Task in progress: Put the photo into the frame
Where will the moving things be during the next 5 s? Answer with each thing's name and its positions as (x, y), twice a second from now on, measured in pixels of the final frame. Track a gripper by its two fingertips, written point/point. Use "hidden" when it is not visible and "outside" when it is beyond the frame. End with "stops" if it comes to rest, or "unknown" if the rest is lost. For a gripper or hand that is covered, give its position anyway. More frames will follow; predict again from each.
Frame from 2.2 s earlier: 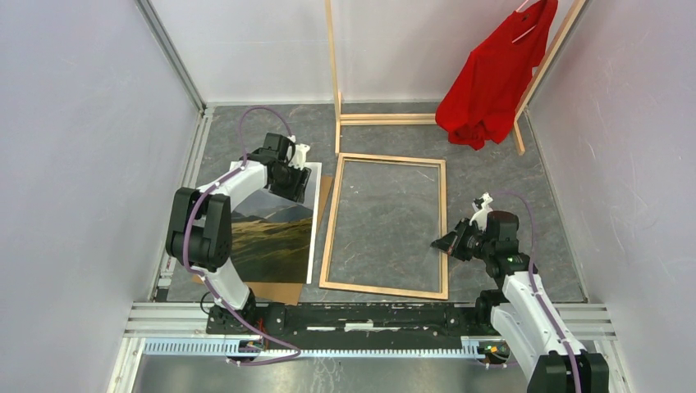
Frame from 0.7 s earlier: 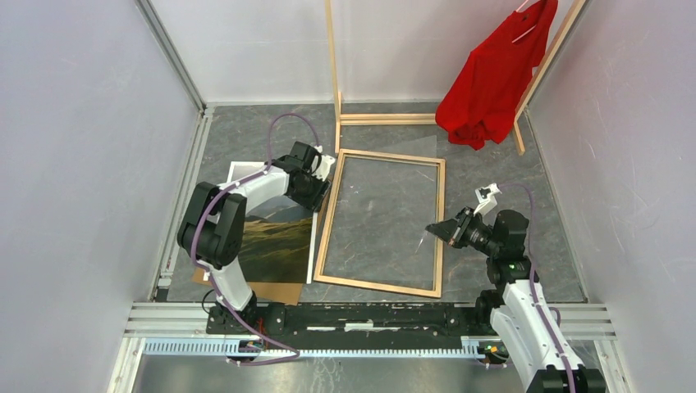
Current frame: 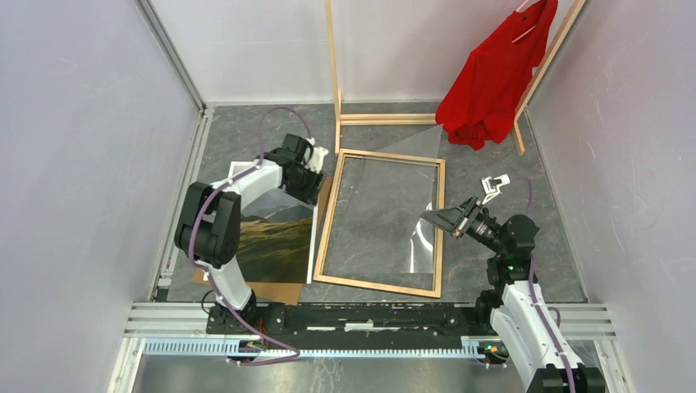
clear plastic sheet: (382, 210) (384, 203) (373, 216) (371, 222) (370, 220) (368, 220) (363, 221) (361, 221) stops
robot's left gripper: (303, 197)/(315, 203) (268, 169)/(282, 172) (270, 177)/(286, 181) (291, 207)/(306, 214) (290, 205)/(304, 211) (295, 203)/(309, 210) (295, 202)/(309, 209) (288, 197)/(301, 204) (289, 197)/(302, 203) (294, 197)/(306, 204) (295, 196)/(307, 202)
robot's right gripper: (422, 213)/(422, 213) (421, 200)/(421, 200) (410, 224)/(410, 224) (409, 243)/(421, 248) (410, 232)/(428, 237) (407, 225)/(427, 229) (400, 229)/(416, 235) (398, 228)/(413, 235) (401, 234)/(420, 240) (393, 242)/(410, 250) (391, 241)/(402, 252)

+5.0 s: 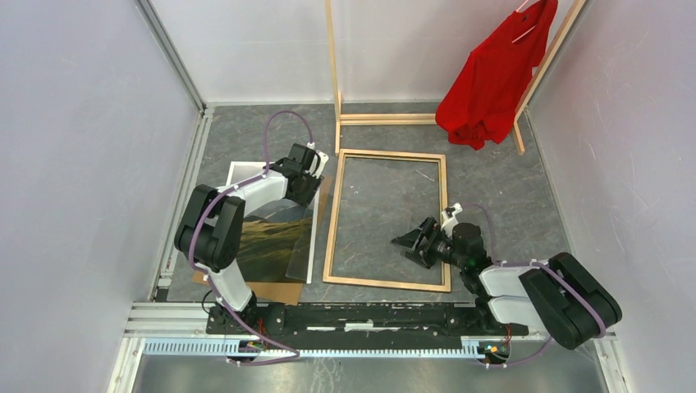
clear plastic sheet: (357, 221) (355, 221) (355, 221) (361, 221) (369, 220) (377, 219) (380, 218) (383, 217) stops
robot's right gripper: (391, 241)/(401, 252) (390, 227)/(394, 235) (391, 237)/(394, 240) (399, 233)/(399, 233) (414, 237)/(414, 237) (419, 231)/(419, 231) (423, 232)/(423, 232) (427, 232)/(427, 232) (430, 233)/(430, 233) (429, 230)/(429, 230) (426, 223)/(426, 223)

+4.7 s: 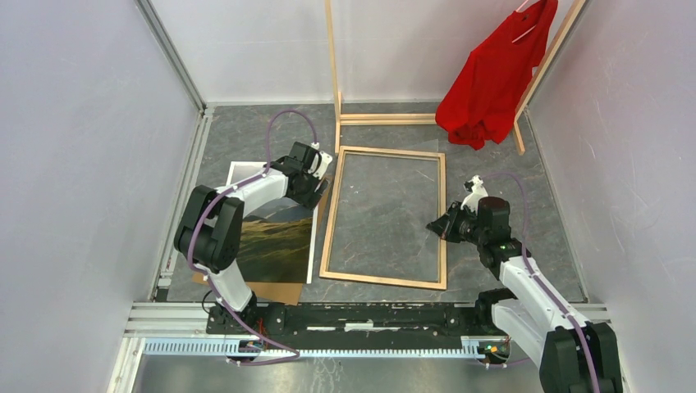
robot's left gripper: (294, 193)/(313, 205) (297, 194)/(315, 206) (301, 194)/(318, 206) (303, 194)/(320, 206) (303, 194)/(320, 206) (303, 194)/(320, 206) (303, 194)/(320, 206) (303, 194)/(320, 206) (282, 178)/(303, 189) (198, 192)/(224, 195) (188, 218)/(214, 222)
robot's right gripper: (427, 225)/(427, 225) (426, 222)/(426, 222) (425, 223)/(425, 223) (419, 225)/(436, 227) (425, 223)/(448, 225) (416, 236)/(438, 237) (412, 238)/(435, 239) (415, 234)/(441, 234) (392, 212)/(418, 209) (295, 225)/(319, 216) (303, 267)/(325, 260)

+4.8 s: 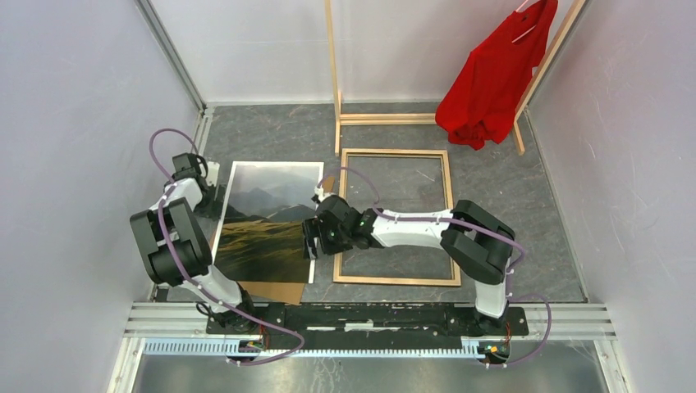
landscape photo with white back: (271, 221) (271, 221) (271, 221) (269, 221) (269, 221) (268, 221) (273, 214) (319, 167) (418, 114) (376, 184) (366, 211)
robot's left gripper: (187, 215)/(213, 218) (189, 220)/(214, 225) (190, 220)/(215, 225) (190, 220)/(214, 225) (190, 219)/(215, 225) (191, 219)/(215, 225) (190, 219)/(216, 226) (183, 196)/(214, 202) (195, 204)/(224, 209) (199, 209)/(228, 214) (216, 210)/(244, 218)
robot's right gripper: (305, 256)/(328, 249) (297, 276)/(320, 272) (292, 278)/(312, 278) (299, 276)/(309, 278) (296, 266)/(305, 268) (297, 267)/(302, 269) (298, 264)/(298, 264) (318, 200)/(318, 200) (408, 202)/(408, 202) (392, 243)/(392, 243) (384, 277)/(384, 277)

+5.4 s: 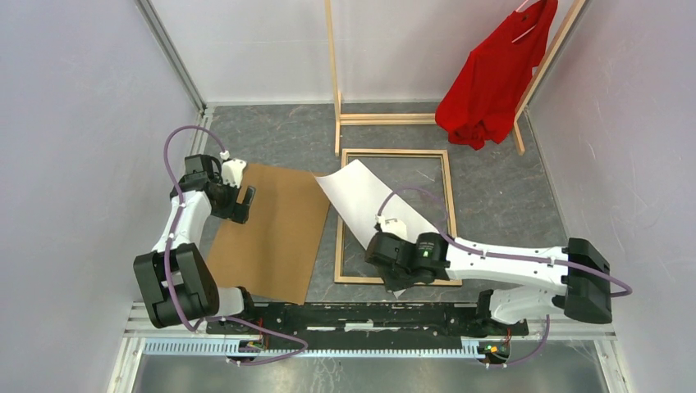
landscape photo with white back: (378, 220) (373, 228) (372, 229) (372, 229) (372, 228) (372, 226) (372, 225) (369, 239) (357, 230) (374, 220) (388, 215)
robot's left gripper: (219, 209)/(246, 217) (219, 209)/(246, 218) (211, 205)/(239, 212) (208, 201)/(237, 207) (207, 199)/(236, 205) (207, 199)/(236, 205) (207, 199)/(236, 205) (214, 201)/(241, 207) stops
robot's right gripper: (389, 286)/(389, 286) (353, 289)/(383, 274) (308, 261)/(327, 241) (318, 252)/(331, 236) (327, 252)/(335, 240) (331, 242)/(332, 240) (330, 227)/(330, 227) (326, 235)/(326, 235) (323, 203)/(323, 203) (342, 194)/(342, 194) (352, 188)/(352, 188)

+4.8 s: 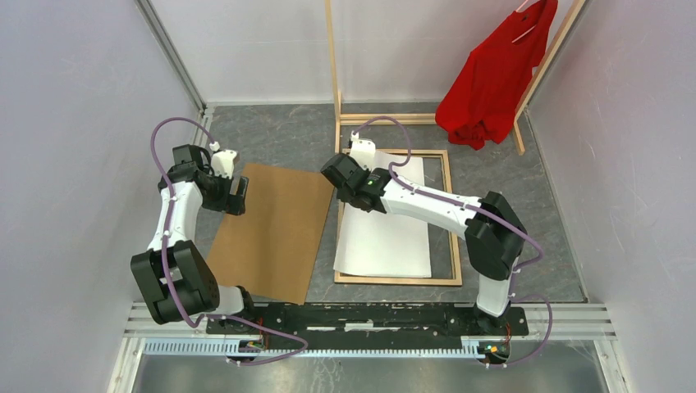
landscape photo with white back: (385, 215) (394, 215) (404, 215) (405, 215) (397, 215) stops
robot's left gripper: (216, 204)/(243, 210) (216, 205)/(243, 211) (215, 205)/(243, 211) (215, 205)/(243, 211) (215, 205)/(243, 211) (204, 204)/(233, 211) (180, 205)/(209, 210) (188, 211)/(216, 216) (196, 212)/(220, 216) (204, 212)/(226, 215) (203, 211)/(225, 215)
robot's right gripper: (349, 189)/(349, 189) (360, 189)/(360, 189) (369, 190)/(369, 190) (365, 189)/(369, 189) (352, 188)/(382, 191) (329, 190)/(359, 191) (299, 233)/(327, 231) (297, 230)/(326, 231) (294, 223)/(318, 229) (274, 196)/(297, 205) (304, 232)/(333, 235)

